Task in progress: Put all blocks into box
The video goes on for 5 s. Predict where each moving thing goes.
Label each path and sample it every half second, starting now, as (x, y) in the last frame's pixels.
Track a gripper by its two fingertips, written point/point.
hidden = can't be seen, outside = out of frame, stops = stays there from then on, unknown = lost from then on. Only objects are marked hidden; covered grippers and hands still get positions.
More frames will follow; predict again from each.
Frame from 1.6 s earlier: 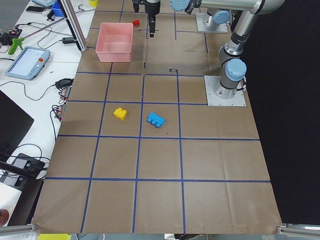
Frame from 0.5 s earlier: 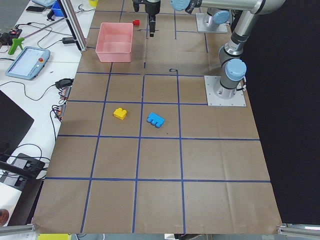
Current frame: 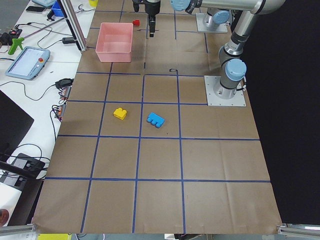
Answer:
robot's left gripper: (151, 37)/(151, 27) (148, 48)/(149, 37) (147, 73)/(151, 61) (148, 91)/(156, 78) (145, 103)/(154, 91) (146, 113)/(155, 102) (149, 121)/(157, 110) (151, 124)/(158, 113) (151, 123)/(158, 113) (151, 123)/(158, 114) (151, 123)/(157, 116)
robot's right gripper: (155, 1)/outside (153, 1)/outside (153, 2)/outside outside outside outside outside outside outside (158, 3)/outside (158, 5)/outside

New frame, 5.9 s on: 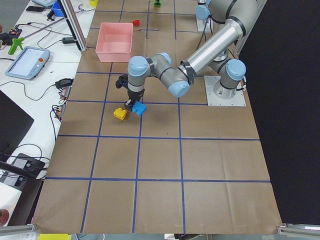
blue block: (137, 107) (127, 78) (118, 49) (114, 36) (114, 37) (114, 41) (115, 46) (116, 51) stops
robot's left gripper: (131, 110)/(137, 103) (115, 80)/(121, 73) (109, 54)/(112, 47) (109, 35)/(111, 28) (111, 39)/(112, 33) (112, 47)/(112, 41) (112, 47)/(112, 39) (110, 38)/(110, 28) (106, 49)/(107, 38) (103, 74)/(106, 62) (110, 94)/(117, 82)
robot's right gripper: (158, 5)/outside (158, 5)/(159, 1) (157, 3)/outside outside outside outside outside outside (118, 9)/(120, 6) (116, 26)/(118, 23) (115, 29)/(119, 24)

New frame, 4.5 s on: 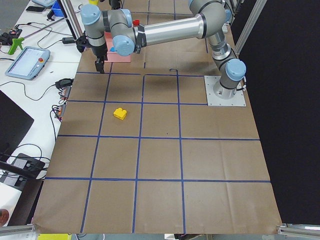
yellow block: (120, 113) (120, 113) (120, 113) (120, 113) (120, 113) (120, 113) (120, 114) (119, 111) (116, 106) (113, 89) (109, 64)
robot's left gripper: (103, 75)/(106, 63) (110, 95)/(118, 83) (114, 106)/(125, 96) (116, 112)/(125, 102) (115, 116)/(124, 106) (115, 117)/(123, 107) (117, 117)/(123, 109) (118, 117)/(123, 110) (114, 114)/(120, 107) (107, 94)/(112, 87) (103, 61)/(107, 54)
robot's right gripper: (116, 27)/(118, 23) (115, 29)/(119, 24) (114, 17)/(117, 12) (119, 3)/outside (127, 11)/(128, 4) (132, 20)/(133, 13) (138, 25)/(139, 18) (140, 27)/(140, 22) (139, 25)/(139, 22) (135, 15)/(135, 12) (133, 4)/(133, 1)

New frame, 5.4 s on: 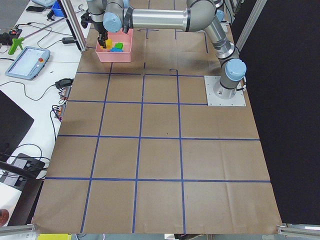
robot's left gripper: (106, 46)/(107, 39) (109, 43)/(109, 37) (111, 43)/(111, 34) (110, 40)/(110, 30) (118, 40)/(119, 29) (133, 37)/(134, 27) (137, 35)/(138, 25) (140, 34)/(141, 24) stops
robot's right gripper: (129, 1)/outside (125, 7)/(126, 6) (123, 19)/(124, 19) (120, 25)/(122, 24) (118, 28)/(121, 27) (117, 25)/(121, 24) (122, 14)/(124, 12) (133, 4)/outside outside outside (160, 3)/outside

